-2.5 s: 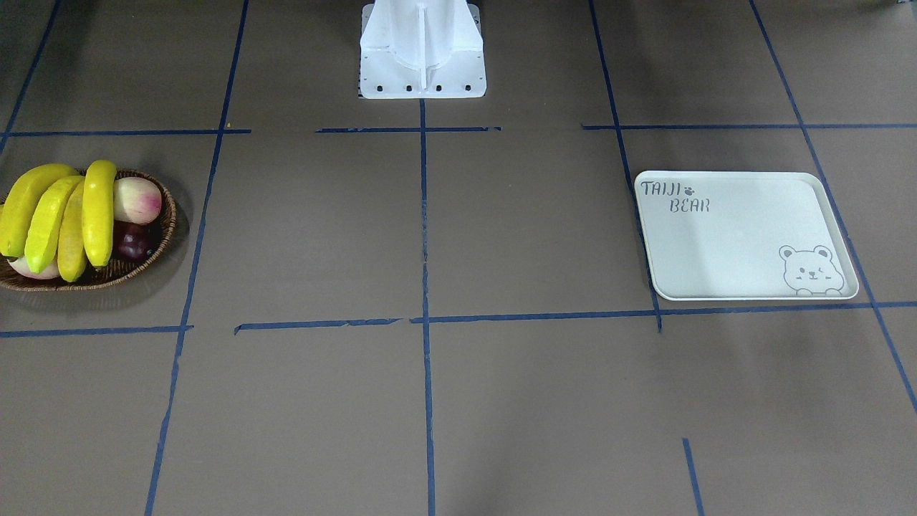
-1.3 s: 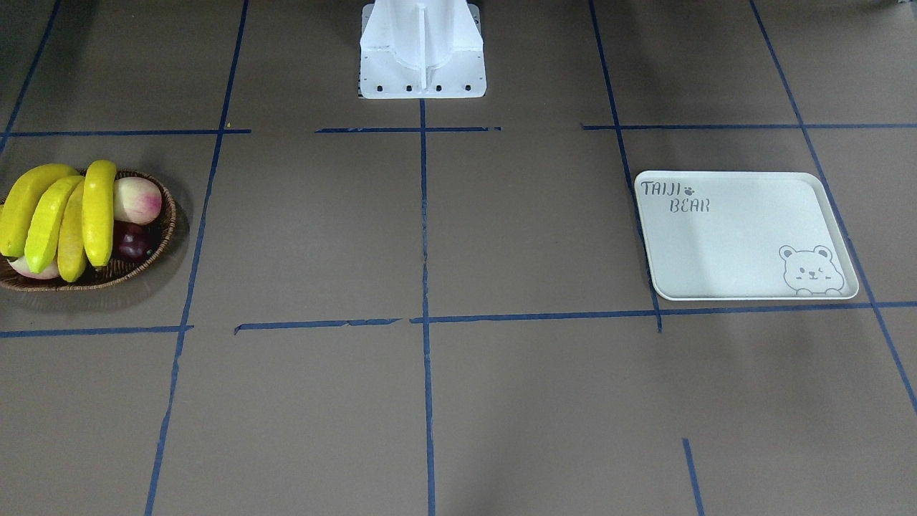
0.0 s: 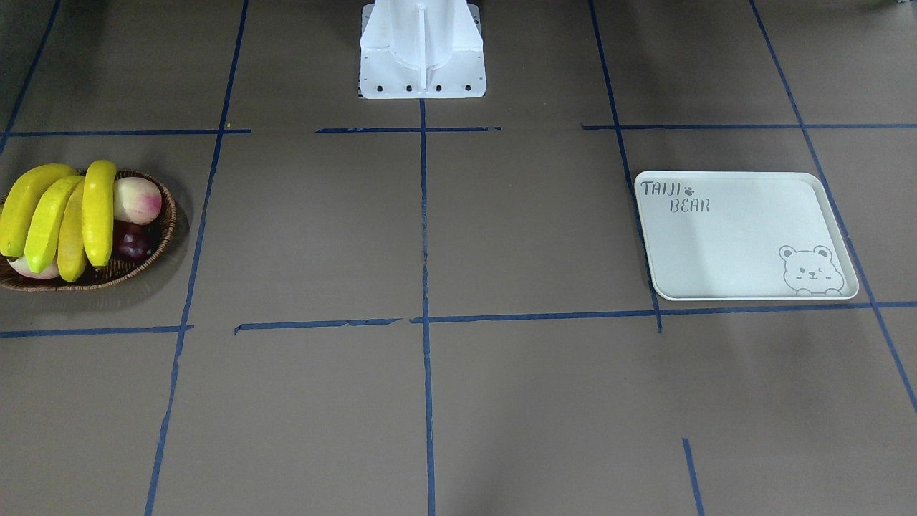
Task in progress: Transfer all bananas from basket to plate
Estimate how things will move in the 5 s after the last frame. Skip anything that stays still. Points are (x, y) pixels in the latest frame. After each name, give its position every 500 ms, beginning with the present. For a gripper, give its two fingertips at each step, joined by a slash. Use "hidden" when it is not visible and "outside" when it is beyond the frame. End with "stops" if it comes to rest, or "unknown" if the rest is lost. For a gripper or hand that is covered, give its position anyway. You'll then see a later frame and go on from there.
yellow banana: (97, 212) (97, 212) (97, 212) (97, 212) (97, 212) (97, 212) (97, 212) (97, 212) (107, 203) (116, 194) (161, 188)
robot's right gripper: outside outside (10, 204)/outside (100, 166)/(36, 179) (122, 170)/(62, 180) (132, 175)/(77, 184) (128, 180)/(79, 187) (125, 184)/(79, 190) (117, 183)/(93, 186) (107, 154)/(82, 159) (194, 162)/(171, 169)

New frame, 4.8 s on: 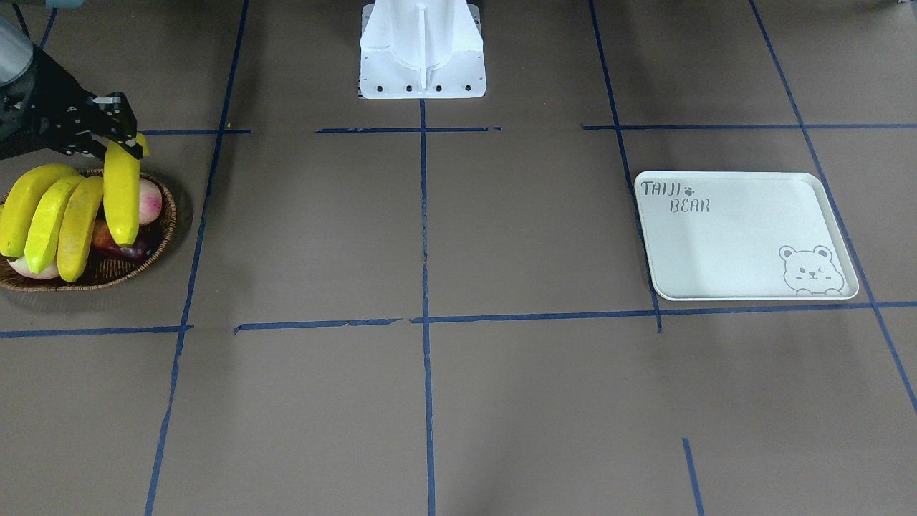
yellow banana: (122, 189) (215, 187) (309, 185) (392, 179) (426, 156) (433, 150) (438, 150) (441, 153) (444, 156) (531, 186) (650, 217)
robot's left gripper: outside outside/(886, 227) (785, 243)/(754, 245) (625, 216)/(603, 220) (503, 186)/(475, 184) (458, 173)/(427, 169) (447, 164)/(416, 158) (439, 164)/(418, 159) (437, 167)/(425, 165) (506, 203)/(495, 201) (693, 236)/(682, 236)
robot's right gripper: (137, 154)/(113, 161) (275, 174)/(252, 181) (364, 174)/(344, 183) (409, 148)/(392, 160) (441, 123)/(425, 137) (450, 114)/(434, 128) (450, 114)/(434, 128) (450, 114)/(434, 129) (456, 101)/(422, 130) (451, 94)/(414, 127) (402, 119)/(357, 143)

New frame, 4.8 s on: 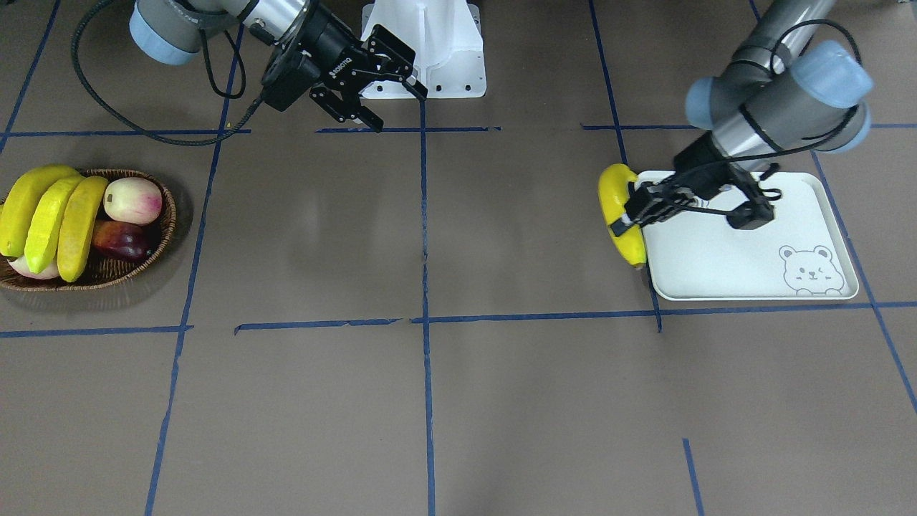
yellow banana: (620, 215) (689, 219) (758, 223) (797, 227) stops
robot's left gripper: (615, 231)/(604, 231) (764, 232)/(751, 233) (807, 232)/(793, 234) (830, 230)/(795, 235) (825, 226)/(783, 231) (818, 219)/(775, 225) stops
robot's right gripper: (429, 98)/(389, 129) (361, 151)/(308, 168) (279, 173)/(215, 188) (185, 196)/(116, 212) (74, 205)/(1, 225) (18, 174)/outside (24, 162)/outside (54, 170)/(4, 176) (56, 174)/(10, 180) (57, 182)/(19, 186) (50, 184)/(30, 186)

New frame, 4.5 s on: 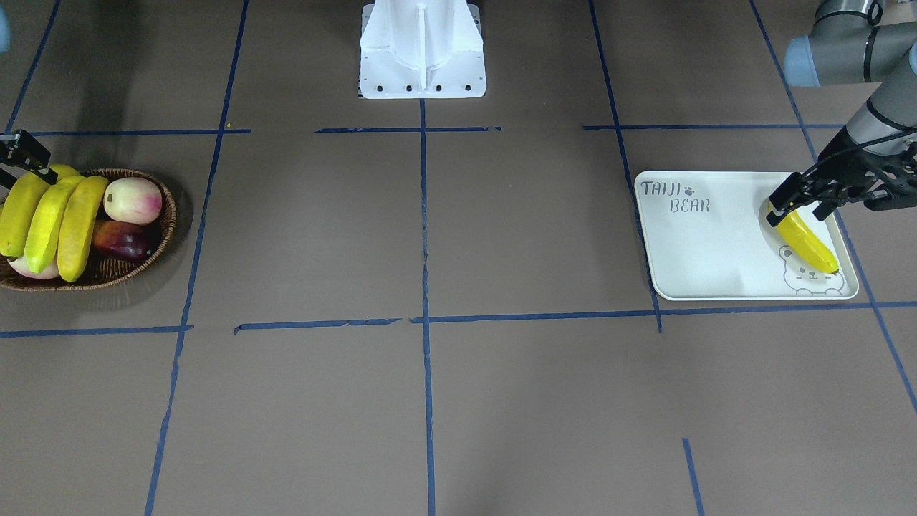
curved yellow banana: (26, 204) (18, 197) (11, 190) (30, 180) (110, 170) (307, 161) (388, 154) (408, 148) (429, 150) (451, 163) (473, 176)
robot's left gripper: (815, 218)/(771, 223) (815, 218)/(771, 223) (814, 217)/(770, 221) (808, 213)/(765, 217) (750, 221)/(713, 225) (597, 195)/(568, 193) (494, 170)/(458, 161) (447, 164)/(407, 152) (427, 159)/(394, 147) (417, 159)/(402, 152) (455, 185)/(441, 182)
robot's right gripper: (57, 182)/(19, 186) (50, 184)/(30, 186) (28, 176)/(9, 178) outside (126, 163)/(110, 171) (339, 143)/(322, 152) (419, 119)/(403, 130) (430, 116)/(413, 128) (431, 115)/(414, 127) (437, 106)/(403, 130) (422, 89)/(374, 124)

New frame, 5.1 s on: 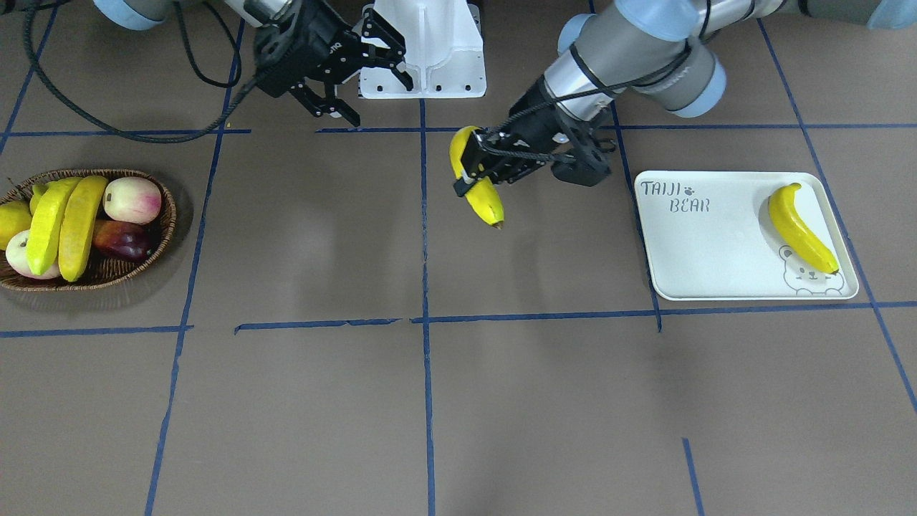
curved yellow banana: (476, 178) (588, 184) (701, 190) (755, 203) (743, 222) stops
robot's left gripper: (472, 193)/(457, 191) (632, 216)/(618, 217) (746, 211)/(731, 214) (759, 213)/(743, 217) (773, 209)/(730, 219) (756, 214)/(711, 223) (745, 218)/(699, 228) (741, 220)/(695, 230) stops
robot's right gripper: (413, 88)/(364, 123) (318, 129)/(260, 152) (233, 157)/(165, 174) (197, 166)/(128, 180) (160, 171)/(90, 185) (105, 162)/(38, 178) (74, 164)/(14, 174) (72, 175)/(18, 179) (70, 186)/(23, 188) (70, 195)/(26, 196) (71, 196)/(34, 197)

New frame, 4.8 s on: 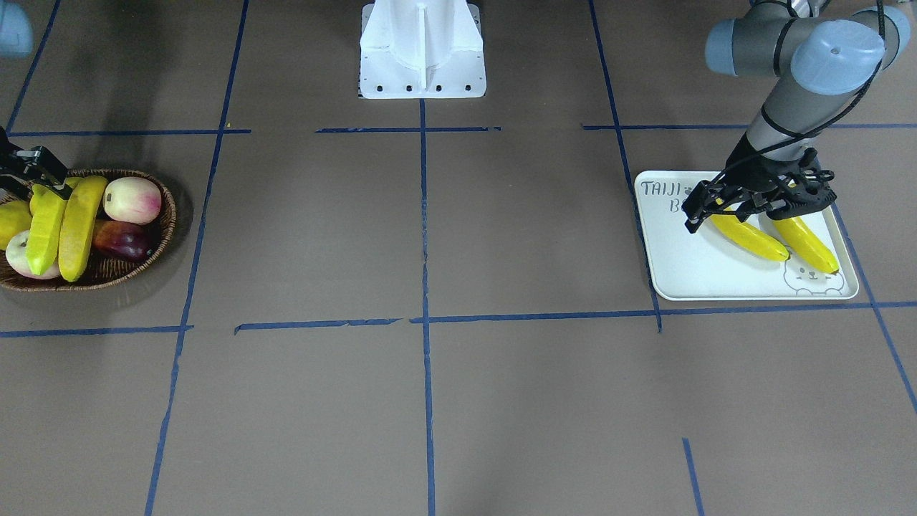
bright lemon-yellow banana: (47, 221) (47, 221) (46, 222) (41, 221) (29, 218) (18, 208) (22, 171) (141, 193) (292, 167) (373, 150) (397, 142)
robot's left gripper: (737, 219)/(691, 229) (737, 219)/(691, 229) (736, 219)/(691, 229) (736, 220)/(690, 229) (736, 220)/(690, 229) (735, 218)/(689, 228) (733, 217)/(687, 227) (708, 219)/(664, 228) (612, 208)/(575, 209) (516, 170)/(483, 157) (462, 148)/(428, 133)
robot's right gripper: (70, 196)/(30, 197) (71, 195)/(37, 196) (70, 197)/(37, 198) (65, 198)/(44, 199) (63, 198)/(44, 199) (31, 187)/(12, 189) (21, 153)/(2, 157) (144, 162)/(125, 171) (324, 140)/(306, 150) (410, 111)/(392, 122) (433, 101)/(416, 113)

